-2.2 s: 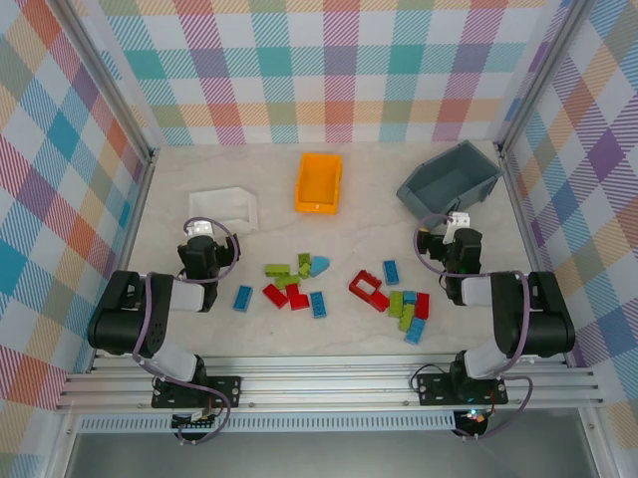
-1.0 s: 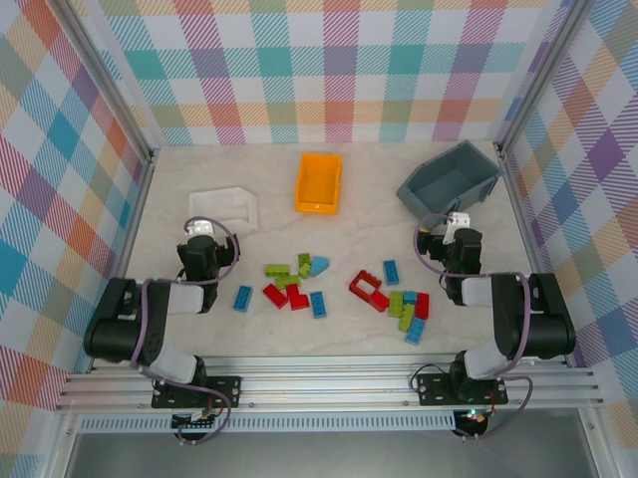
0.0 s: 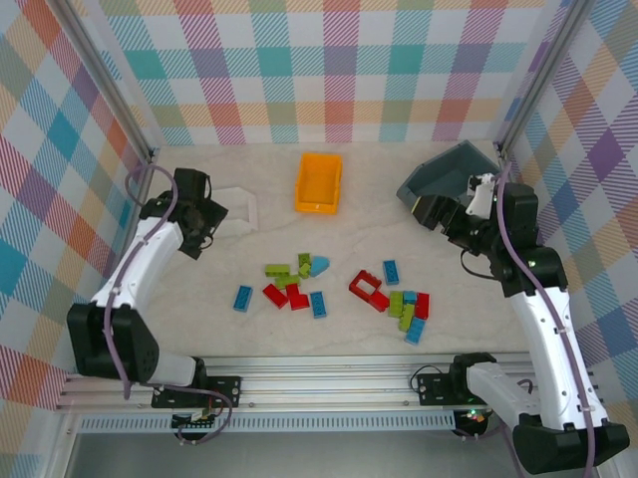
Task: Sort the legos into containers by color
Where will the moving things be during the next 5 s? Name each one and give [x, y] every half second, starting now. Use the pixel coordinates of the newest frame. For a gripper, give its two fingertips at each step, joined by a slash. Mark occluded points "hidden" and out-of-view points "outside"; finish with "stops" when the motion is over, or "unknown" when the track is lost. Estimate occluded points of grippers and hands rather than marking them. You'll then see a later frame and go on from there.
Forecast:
white container: [223, 212] [236, 203] [248, 194] [260, 185] [281, 184] stops
gray container: [449, 185] [449, 185] [449, 185] [449, 185] [449, 185] [431, 190] [400, 194] [389, 196] stops
robot's left gripper: [198, 245]/[216, 218] [211, 241]/[224, 219] [216, 218]/[218, 216] [238, 184]/[238, 184] [263, 177]/[263, 177] [263, 188]/[272, 186] [249, 189]/[265, 185] [267, 218]/[285, 213] [298, 277]/[317, 278] [313, 313]/[333, 318] [302, 306]/[322, 309]
robot's right gripper: [416, 205]/[440, 219] [403, 210]/[426, 221] [404, 209]/[429, 221] [454, 189]/[478, 206] [463, 184]/[482, 196] [454, 188]/[457, 189] [419, 184]/[422, 184] [410, 181]/[429, 182] [422, 249]/[440, 258] [401, 283]/[420, 291] [366, 270]/[376, 268]

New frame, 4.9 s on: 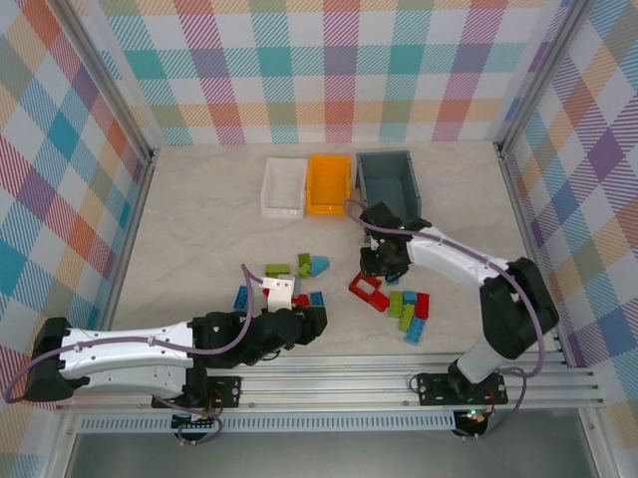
red window frame lego: [365, 285] [366, 284] [368, 269] [395, 202] [382, 190] [382, 198] hidden hidden [382, 198] stops
long green lego brick: [277, 270] [277, 270] [277, 270] [277, 270] hidden hidden [277, 270] [277, 271] [276, 268] [275, 230] [278, 191]
long red lego brick: [275, 296] [275, 296] [275, 296] [275, 296] hidden [275, 296] [274, 298] [269, 305] [260, 318] [249, 336] [249, 336]
robot's left gripper: [302, 307]/[323, 309] [300, 307]/[322, 310] [303, 304]/[328, 308] [332, 266]/[361, 271] [334, 256]/[363, 261] [291, 252]/[320, 250] [258, 275]/[275, 257] [266, 275]/[274, 258] [270, 272]/[273, 265] [268, 239]/[271, 232] [271, 174]/[276, 169]
robot's right gripper: [367, 270]/[377, 270] [366, 275]/[373, 272] [374, 263]/[376, 262] [406, 195]/[408, 195] [389, 181]/[393, 181] [389, 160]/[402, 161] [332, 270]/[352, 257] [321, 290]/[340, 276] [322, 288]/[340, 275] [323, 283]/[342, 272] [333, 269]/[355, 262]

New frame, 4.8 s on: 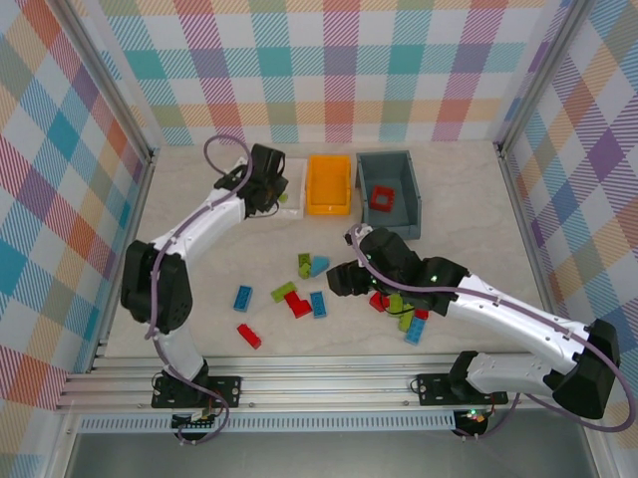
long blue lego brick: hidden hidden hidden [391, 272] [391, 272] [391, 272] [390, 271] [376, 253] [344, 207] hidden [325, 177]
robot's left gripper: [269, 192]/[273, 186] [277, 182]/[282, 178] [273, 178]/[289, 166] [285, 213]/[307, 205] [246, 281]/[269, 276] [237, 292]/[261, 285] [241, 290]/[265, 283] [246, 282]/[271, 276] [257, 257]/[285, 252] [254, 269]/[281, 264] [212, 278]/[232, 269]
robot's right gripper: [330, 275]/[352, 267] [343, 262]/[367, 257] [406, 257]/[431, 266] [398, 274]/[420, 278] [379, 286]/[401, 286] [366, 273]/[394, 271] [378, 273]/[397, 272] [358, 258]/[369, 256] [321, 190]/[330, 189] [318, 186]/[335, 184] [278, 235]/[296, 224]

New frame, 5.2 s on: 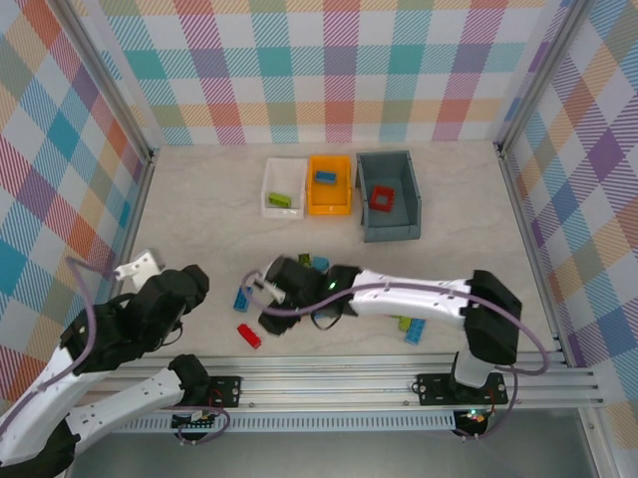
long green lego brick: hidden [283, 292] hidden [283, 292] [283, 292] [283, 292] [283, 292] hidden [283, 292] [284, 293] [275, 250]
long red lego brick: [249, 336] hidden [252, 337] hidden [389, 211] [390, 216] hidden [390, 216] [390, 216] [390, 216] hidden
small red lego brick: hidden hidden hidden [292, 298] [292, 298] [292, 298] [292, 298] [299, 291] [314, 283] [321, 281] [321, 281]
robot's left gripper: [181, 284]/[199, 272] [164, 293]/[180, 280] [169, 291]/[185, 278] [253, 270]/[272, 263] [310, 257]/[329, 253] [285, 257]/[310, 255] [261, 277]/[281, 284] [257, 292]/[277, 303] [269, 287]/[289, 300] [277, 293]/[289, 300] [265, 268]/[277, 270]
robot's right gripper: [266, 318]/[282, 299] [240, 345]/[255, 327] [246, 334]/[252, 327] [329, 235]/[336, 233] [383, 206]/[392, 206] [380, 194]/[398, 194] [339, 273]/[358, 266] [339, 282]/[360, 277] [340, 277]/[361, 272] [340, 277]/[360, 272] [332, 276]/[352, 270]

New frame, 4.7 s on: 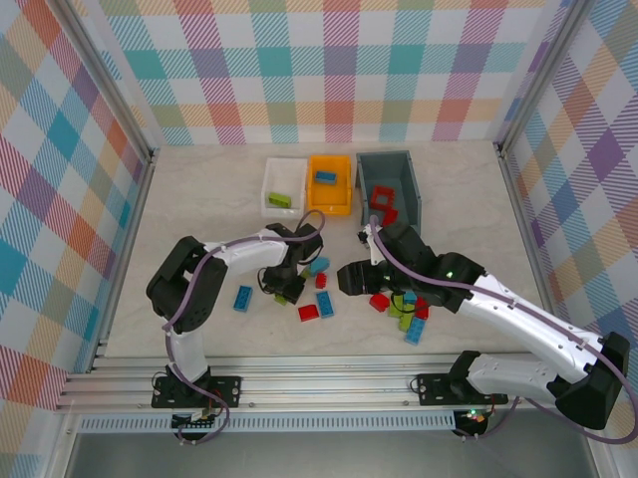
long green lego brick: [284, 294] [269, 221] [282, 190] stops
long blue lego brick: [242, 298] [242, 298] [242, 298] [242, 298] [242, 298] [242, 298] [249, 299] [292, 259] [330, 180] [337, 188] [340, 191]
robot's left gripper: [277, 293]/[288, 299] [264, 223]/[275, 223] [278, 192]/[289, 190] [274, 186]/[292, 180] [198, 207]/[220, 194] [171, 264]/[192, 250] [172, 269]/[194, 255] [221, 263]/[239, 252] [273, 253]/[292, 246] [283, 258]/[303, 252] [293, 256]/[313, 253]
robot's right gripper: [339, 278]/[360, 273] [315, 256]/[334, 250] [307, 238]/[327, 234] [312, 249]/[334, 245] [251, 294]/[277, 287] [232, 295]/[259, 293] [239, 295]/[251, 294] [286, 251]/[297, 252] [324, 174]/[334, 175] [314, 180]/[332, 180] [333, 168]/[357, 166]

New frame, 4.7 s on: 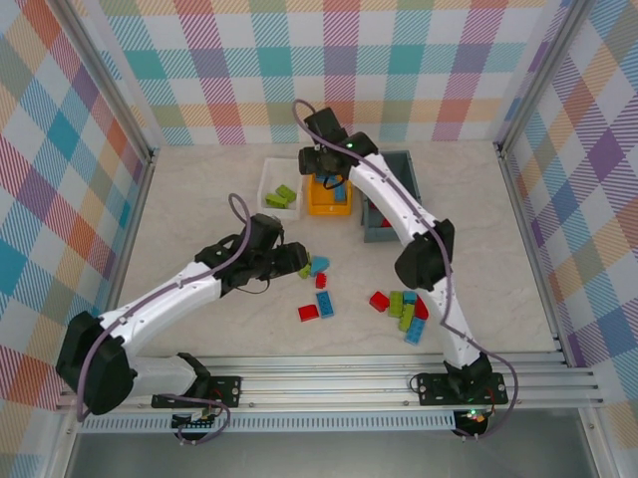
small green lego brick: [304, 259] hidden hidden hidden hidden hidden hidden hidden [284, 192] stops
robot's left gripper: [283, 263]/[303, 257] [298, 256]/[319, 256] [288, 260]/[309, 259] [291, 253]/[312, 250] [296, 261]/[307, 259] [283, 213]/[292, 210] [277, 178]/[288, 175] [273, 176]/[291, 172] [269, 233]/[291, 229] [243, 271]/[263, 266] [249, 275]/[269, 270]
robot's right gripper: [306, 164]/[326, 163] [361, 209]/[385, 206] [382, 271]/[402, 269] [359, 273]/[380, 268] [356, 270]/[377, 265] [344, 264]/[364, 259] [330, 250]/[351, 246] [340, 258]/[363, 255] [319, 294]/[342, 289] [316, 285]/[332, 283] [323, 280]/[332, 279]

